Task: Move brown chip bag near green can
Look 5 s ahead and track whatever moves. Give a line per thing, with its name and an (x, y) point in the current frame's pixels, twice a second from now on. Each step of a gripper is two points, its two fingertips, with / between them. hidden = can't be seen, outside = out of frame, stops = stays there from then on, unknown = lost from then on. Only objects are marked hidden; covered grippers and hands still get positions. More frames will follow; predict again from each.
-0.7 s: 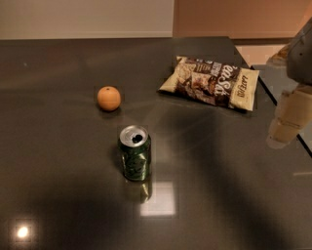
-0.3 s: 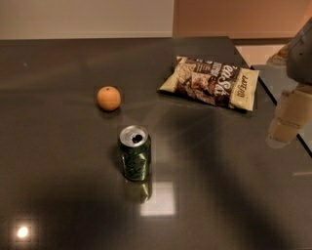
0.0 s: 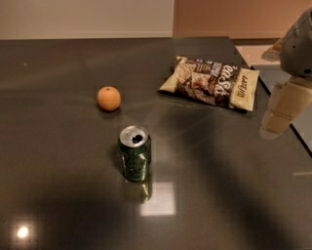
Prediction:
robot gripper: (267, 135)/(264, 57) (257, 120)/(257, 50) (249, 108)/(251, 46) (243, 99)/(246, 46) (238, 96)/(241, 49) (234, 95)/(237, 52) (228, 96)/(231, 55) (224, 94)/(226, 59) (221, 89)/(223, 65) (220, 83)/(223, 71) (222, 78)/(225, 71)

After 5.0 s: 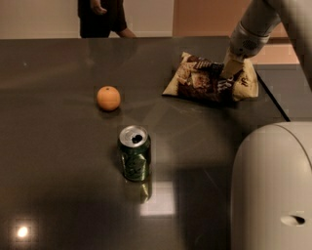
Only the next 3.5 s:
brown chip bag: (214, 80) (214, 85) (214, 95) (214, 106) (212, 115) (209, 124) (209, 129) (209, 130)
robot gripper: (222, 78)/(225, 71) (222, 81)/(225, 74) (222, 89)/(224, 81) (221, 99)/(223, 90) (218, 107)/(220, 98) (215, 116)/(217, 106) (215, 121)/(217, 110) (215, 123)/(217, 112)

